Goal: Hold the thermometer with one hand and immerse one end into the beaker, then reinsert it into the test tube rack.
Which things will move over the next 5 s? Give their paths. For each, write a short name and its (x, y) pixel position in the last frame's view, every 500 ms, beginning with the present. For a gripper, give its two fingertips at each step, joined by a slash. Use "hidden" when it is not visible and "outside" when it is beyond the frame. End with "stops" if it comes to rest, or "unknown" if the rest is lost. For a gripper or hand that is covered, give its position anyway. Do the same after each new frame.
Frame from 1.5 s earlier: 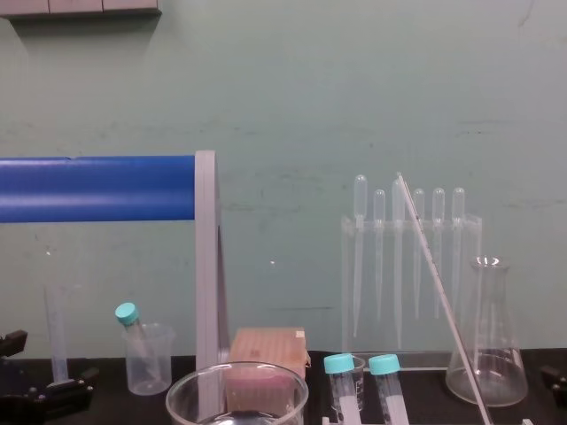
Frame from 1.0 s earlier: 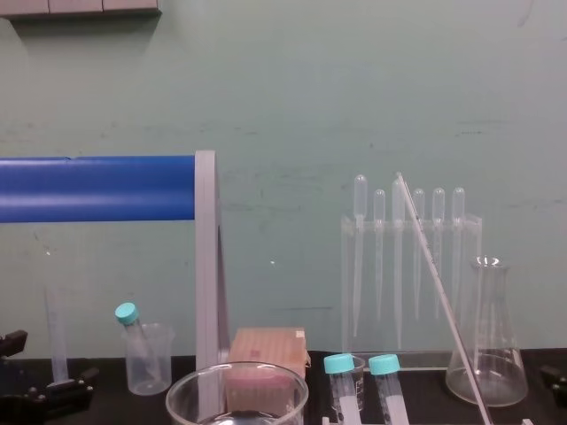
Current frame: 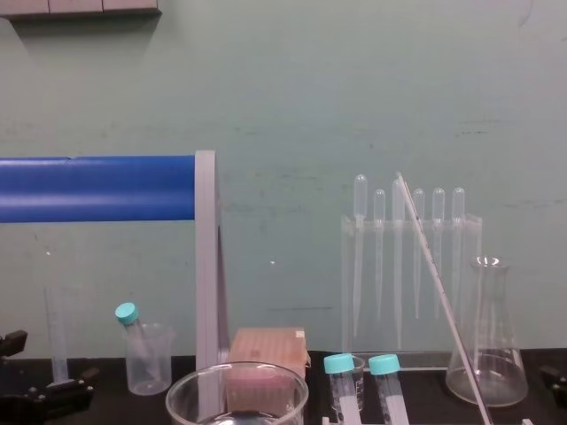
right black gripper: (546, 375)/(565, 341) (516, 306)/(551, 282) (486, 237)/(536, 223) (456, 168)/(520, 165) (412, 192)/(480, 193) (390, 218)/(461, 219) (384, 237)/(453, 239) (381, 244)/(448, 246) (379, 246)/(446, 248) (381, 247)/(443, 249) (393, 247)/(429, 248)

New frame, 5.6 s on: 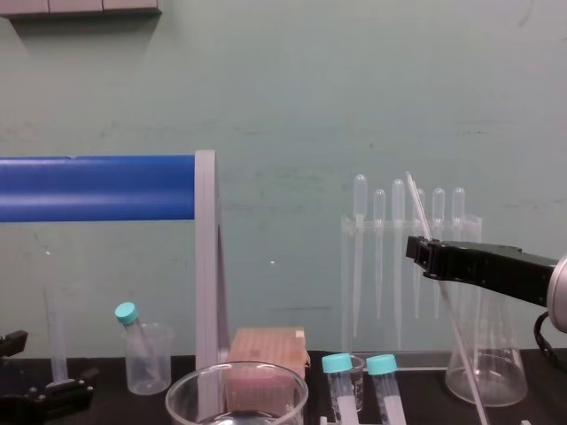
glass thermometer with red bulb: (455, 324) (455, 324) (451, 287) (444, 226) (438, 166) (385, 115) (309, 111) (252, 144) (218, 199) (201, 240) (206, 268)
right black gripper: (411, 248)/(417, 248) (412, 247)/(418, 247) (411, 201)/(418, 202) (410, 124)/(417, 126) (409, 48)/(416, 50) (356, 0)/(363, 0) (274, 0)/(281, 0) (210, 5)/(217, 8) (172, 77)/(179, 80) (155, 134)/(162, 135) (161, 176)/(168, 176)

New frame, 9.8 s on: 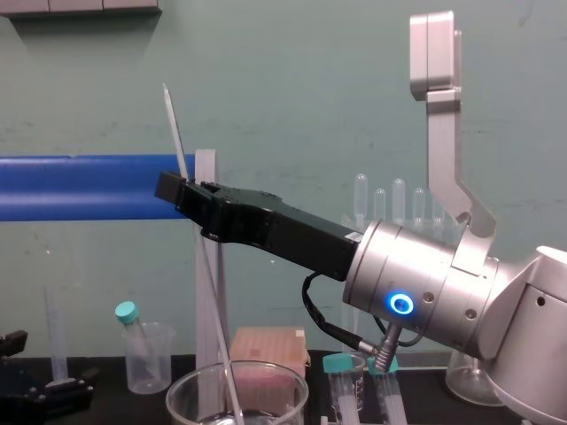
glass thermometer with red bulb: (207, 274) (207, 274) (207, 274) (207, 274) (212, 249) (233, 160) (338, 124) (461, 161) (478, 213) (478, 242) (472, 265)
right black gripper: (161, 184)/(168, 184) (161, 184)/(168, 184) (161, 184)/(168, 184) (161, 184)/(168, 184) (169, 149)/(176, 150) (200, 23)/(207, 25) (309, 12)/(316, 13) (429, 33)/(435, 35) (443, 102)/(449, 103) (440, 143)/(447, 143) (433, 171)/(439, 171)

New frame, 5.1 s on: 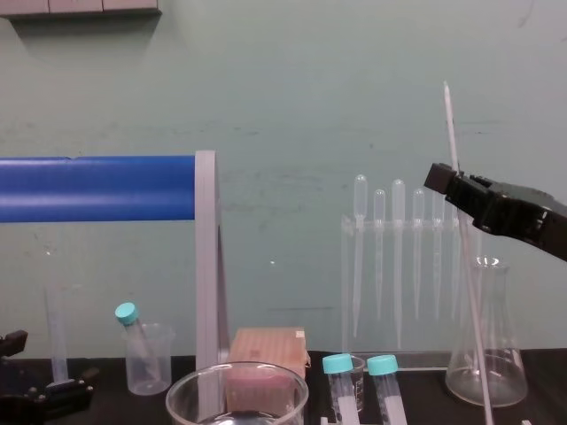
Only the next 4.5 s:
glass thermometer with red bulb: (470, 269) (469, 285) (469, 286) (469, 286) (466, 291) (450, 314) (439, 323) stops
right black gripper: (431, 176)/(438, 176) (429, 197)/(435, 197) (429, 197)/(435, 197) (429, 197)/(435, 197) (426, 197)/(436, 197) (414, 196)/(442, 196) (405, 196)/(450, 196) (404, 196)/(455, 196) (506, 226)/(565, 223) (535, 284)/(565, 276)

